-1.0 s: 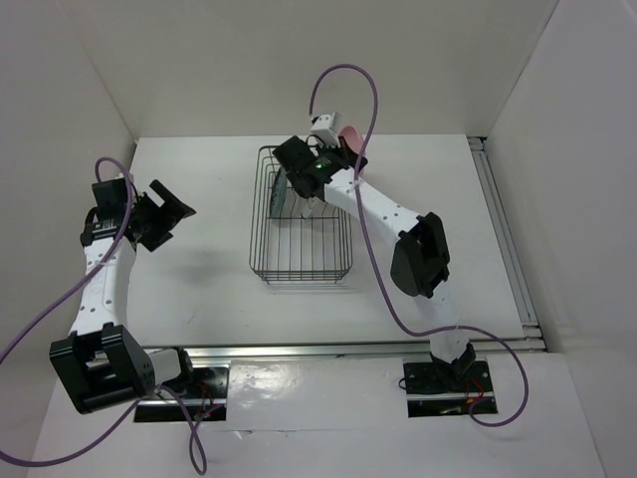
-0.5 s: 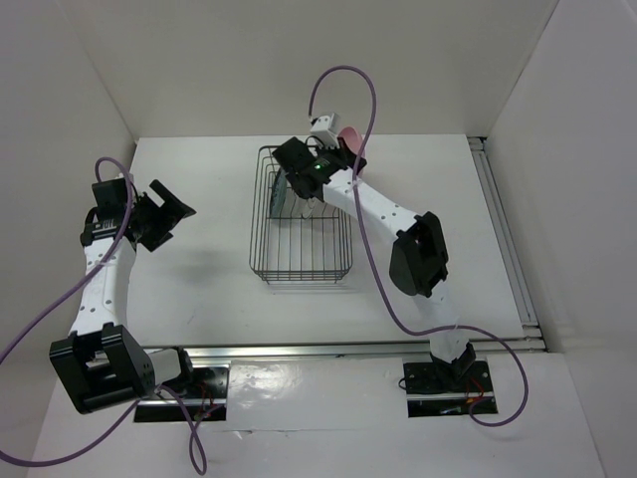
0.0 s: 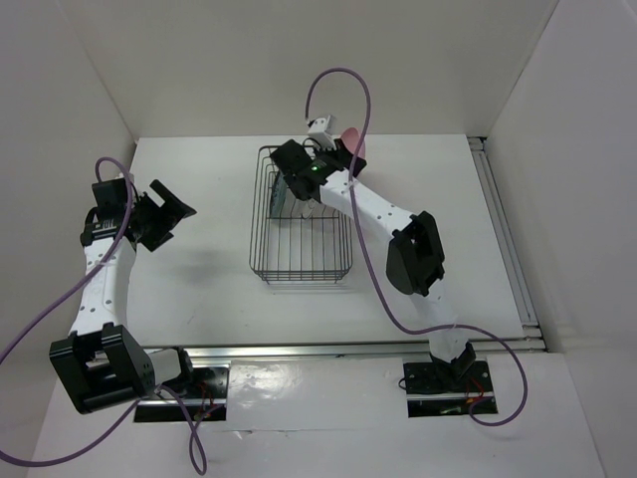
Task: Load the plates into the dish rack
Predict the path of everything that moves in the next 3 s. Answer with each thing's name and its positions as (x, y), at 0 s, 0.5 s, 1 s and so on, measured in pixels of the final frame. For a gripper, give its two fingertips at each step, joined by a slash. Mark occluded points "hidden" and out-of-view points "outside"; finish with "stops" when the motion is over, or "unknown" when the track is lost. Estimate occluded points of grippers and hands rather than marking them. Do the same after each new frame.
pink plate: (351, 151) (346, 156) (339, 165) (335, 176) (333, 183) stops
robot's left gripper: (172, 234)/(193, 211) (172, 233)/(193, 210) (172, 233)/(193, 210) (173, 233)/(194, 210) (173, 232)/(194, 210) (166, 224)/(188, 201) (150, 215)/(172, 192)
robot's right gripper: (362, 162)/(365, 162) (353, 165)/(362, 164) (343, 167)/(360, 165) (333, 171)/(356, 167) (323, 157)/(355, 154) (390, 141)/(431, 149) (464, 177)/(502, 198)

